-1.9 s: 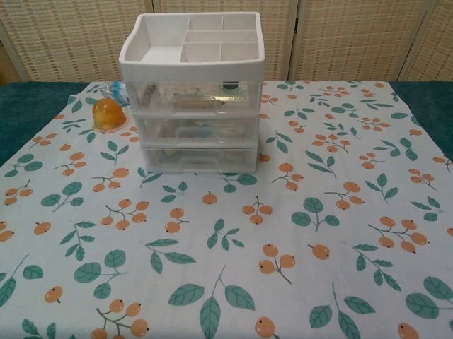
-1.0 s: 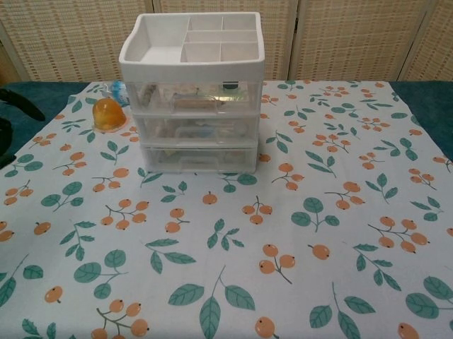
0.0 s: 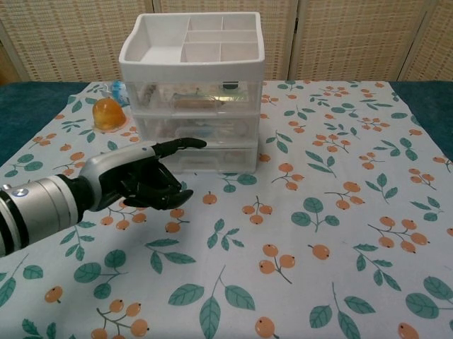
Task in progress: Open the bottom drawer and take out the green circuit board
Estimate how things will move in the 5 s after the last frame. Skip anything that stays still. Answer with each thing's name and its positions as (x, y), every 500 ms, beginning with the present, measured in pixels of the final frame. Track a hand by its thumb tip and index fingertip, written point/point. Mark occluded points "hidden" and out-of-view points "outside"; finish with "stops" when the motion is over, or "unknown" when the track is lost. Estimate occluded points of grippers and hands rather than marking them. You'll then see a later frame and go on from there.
clear plastic drawer: (197, 126) (197, 126) (197, 126) (197, 126) (197, 126) (199, 127) (201, 129) (202, 133) stops
small white ball: (241, 129) (241, 129) (241, 129) (241, 129) (241, 129) (243, 129) (247, 131) (250, 136) (249, 139) stops
silver and black robot hand: (192, 191)/(205, 145) (208, 188)/(210, 147) (208, 175)/(204, 137) (217, 173)/(212, 139) (219, 168)/(216, 141) (219, 165)/(219, 141) (219, 166)/(223, 144) (218, 171)/(223, 148) (211, 175)/(216, 147) (187, 176)/(200, 144) (173, 162)/(191, 125)

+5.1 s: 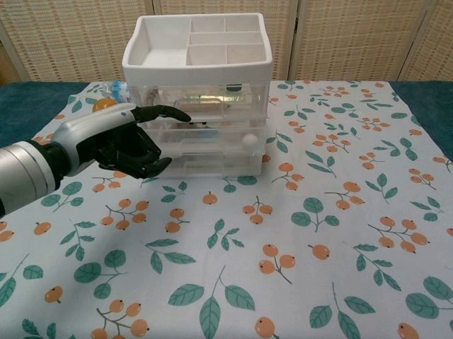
white plastic drawer organizer: (199, 93) (199, 93) (199, 93) (199, 93) (200, 94) (202, 96) (204, 97) (205, 97) stops
clear plastic drawer: (202, 134) (202, 134) (202, 136) (203, 143) (203, 149) (204, 154) (206, 157) (207, 160) (207, 164) (208, 167) (208, 169)
green circuit board: (197, 118) (197, 118) (197, 119) (197, 124) (198, 130) (199, 135) (201, 137) (202, 140) (202, 144) (202, 146) (202, 148)
small white ball: (250, 141) (250, 141) (251, 142) (253, 151) (255, 160) (258, 168) (261, 172) (264, 176) (265, 183) (266, 187) (265, 189)
black plastic cap: hidden hidden hidden hidden (179, 127) (180, 130) (181, 132) (182, 135) (182, 137) (182, 139) (183, 141)
silver and black robot hand: (171, 159)/(190, 120) (172, 160)/(192, 125) (176, 167)/(195, 132) (175, 168)/(194, 148) (174, 176)/(195, 157) (173, 186)/(195, 166) (176, 192)/(199, 172) (177, 198)/(200, 176) (176, 205)/(199, 183) (176, 210)/(199, 188) (174, 212)/(202, 179)

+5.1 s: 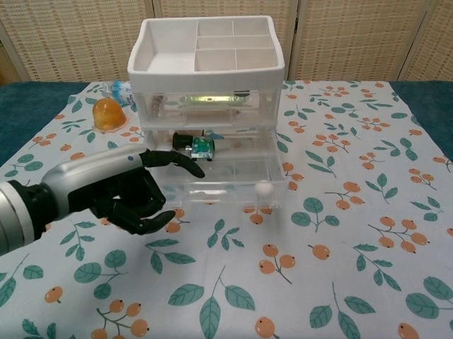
green circuit board: (202, 148) (202, 148) (202, 148) (202, 148) (202, 148) (202, 148) (202, 148) (202, 148) (202, 149) (199, 156) (196, 164)
small white cylinder: hidden (228, 152) (252, 169) (267, 174) stops
silver and black robot hand: (174, 213)/(203, 177) (161, 193)/(196, 149) (131, 134)/(168, 117) (136, 116)/(169, 117) (136, 132)/(179, 129) (136, 139)/(185, 146) (154, 148)/(203, 143) (174, 149)/(216, 145) (179, 151)/(215, 147) (182, 158)/(213, 156) (187, 162)/(213, 168)

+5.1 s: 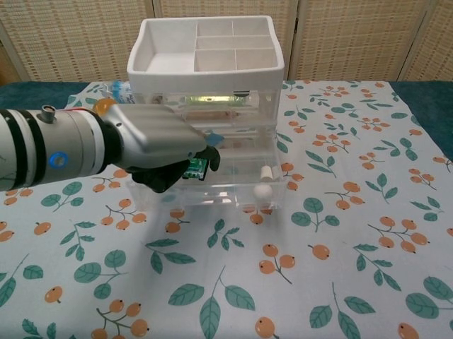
silver and black robot hand: (188, 162)/(214, 170) (202, 137)/(234, 147) (199, 116)/(228, 131) (183, 112)/(214, 124) (180, 172)/(211, 115) (177, 164)/(225, 116) (181, 170)/(226, 132) (180, 169)/(220, 143) (179, 170)/(217, 151) (179, 174)/(214, 158) (181, 174)/(210, 162)

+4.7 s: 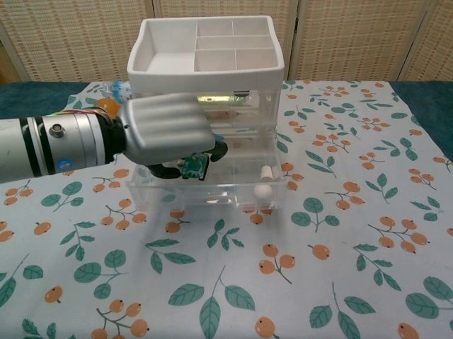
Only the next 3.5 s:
green circuit board: (195, 166) (195, 165) (198, 163) (196, 155) (142, 139) (91, 135) (81, 157) (95, 196)
silver and black robot hand: (180, 174)/(213, 160) (183, 174)/(209, 162) (186, 173)/(211, 161) (183, 168)/(210, 153) (136, 154)/(156, 144) (91, 150)/(105, 145) (77, 170)/(94, 157) (59, 167)/(84, 140)

